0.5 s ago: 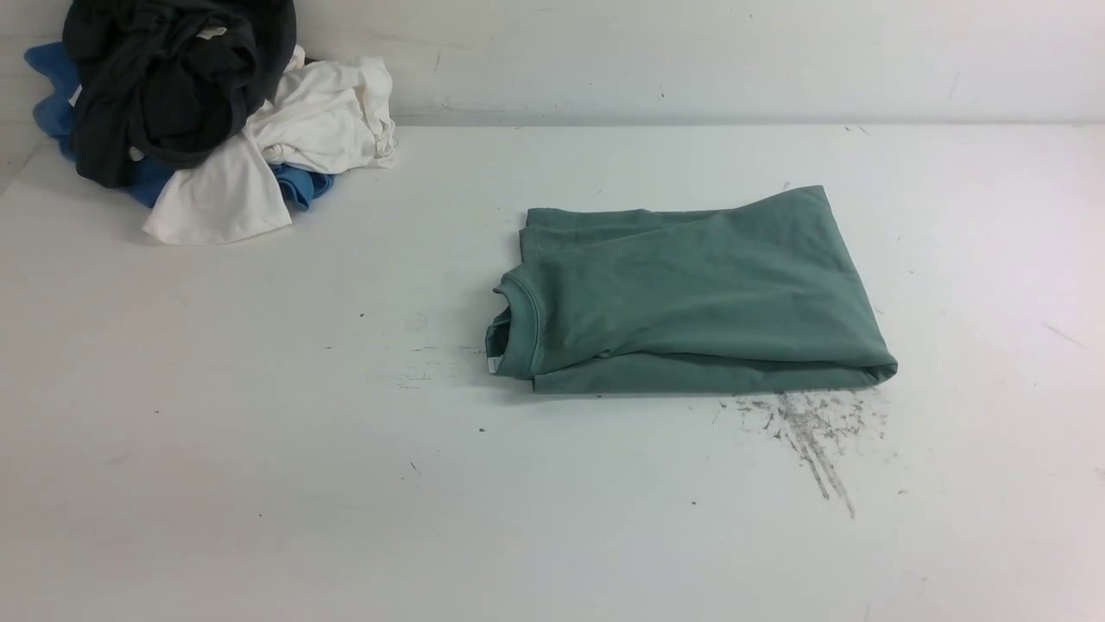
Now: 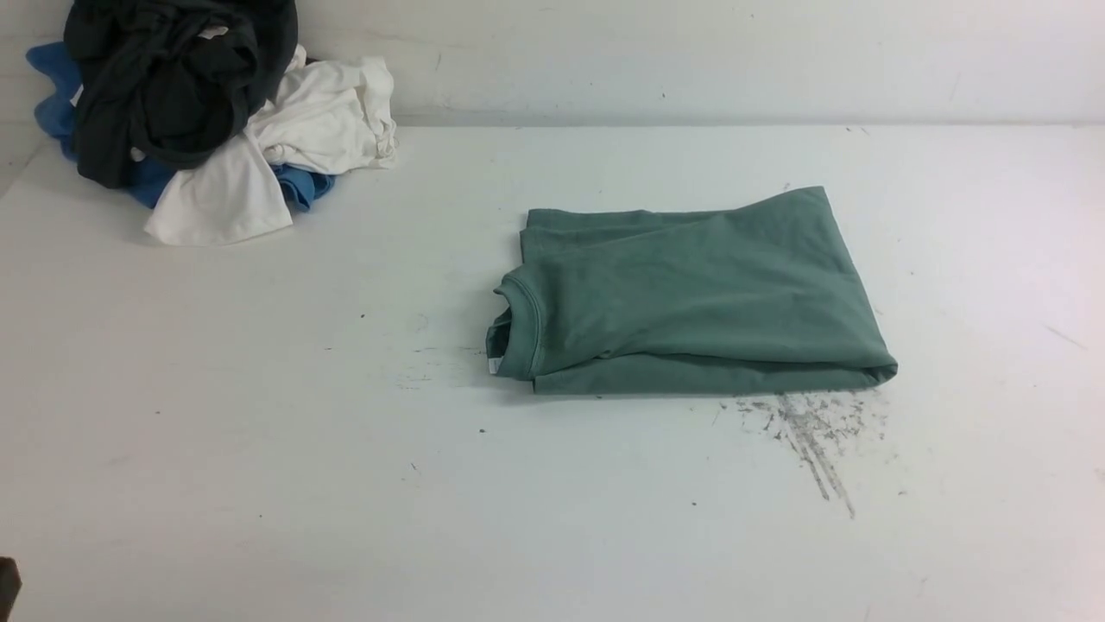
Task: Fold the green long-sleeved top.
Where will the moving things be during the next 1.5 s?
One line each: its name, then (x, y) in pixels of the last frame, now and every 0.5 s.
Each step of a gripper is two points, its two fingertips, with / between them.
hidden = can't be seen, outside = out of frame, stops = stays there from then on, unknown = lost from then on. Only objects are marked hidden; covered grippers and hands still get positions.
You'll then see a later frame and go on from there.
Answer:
robot's left gripper: outside (35, 620)/(35, 620) outside outside

